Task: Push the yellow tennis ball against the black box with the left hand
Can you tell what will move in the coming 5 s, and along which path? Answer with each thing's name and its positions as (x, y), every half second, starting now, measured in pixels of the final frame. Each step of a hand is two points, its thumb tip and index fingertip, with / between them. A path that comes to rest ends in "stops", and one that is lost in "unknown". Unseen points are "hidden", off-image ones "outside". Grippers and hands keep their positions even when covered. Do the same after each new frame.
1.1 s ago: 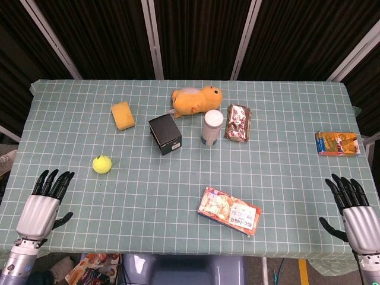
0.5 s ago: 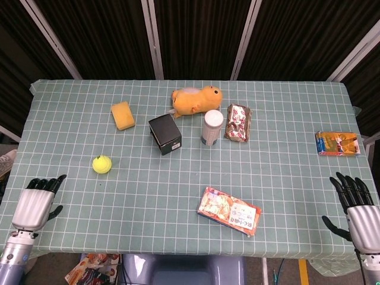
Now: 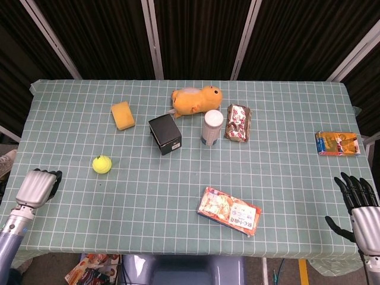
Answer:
yellow tennis ball: (102, 164) (102, 164) (102, 164) (106, 162) (114, 160) (122, 157) (129, 153) (135, 149) (142, 146) (152, 143) (160, 140)
left robot hand: (56, 186)/(60, 177) (72, 180)/(75, 173) (84, 179)/(88, 173) (91, 178)/(95, 170) (98, 176)/(102, 169) (106, 173)/(111, 165) (113, 170)/(118, 161) (118, 167)/(125, 155) (123, 165)/(132, 150) (130, 164)/(140, 147) (136, 163)/(150, 143)
right robot hand: (327, 217)/(335, 178) (328, 217)/(337, 177) (329, 217)/(339, 178) (331, 217)/(341, 178) (331, 218)/(343, 178) (332, 218)/(344, 178) (333, 218)/(346, 178) (337, 217)/(351, 178) (343, 216)/(359, 178) (342, 216)/(357, 177) (338, 216)/(350, 177)

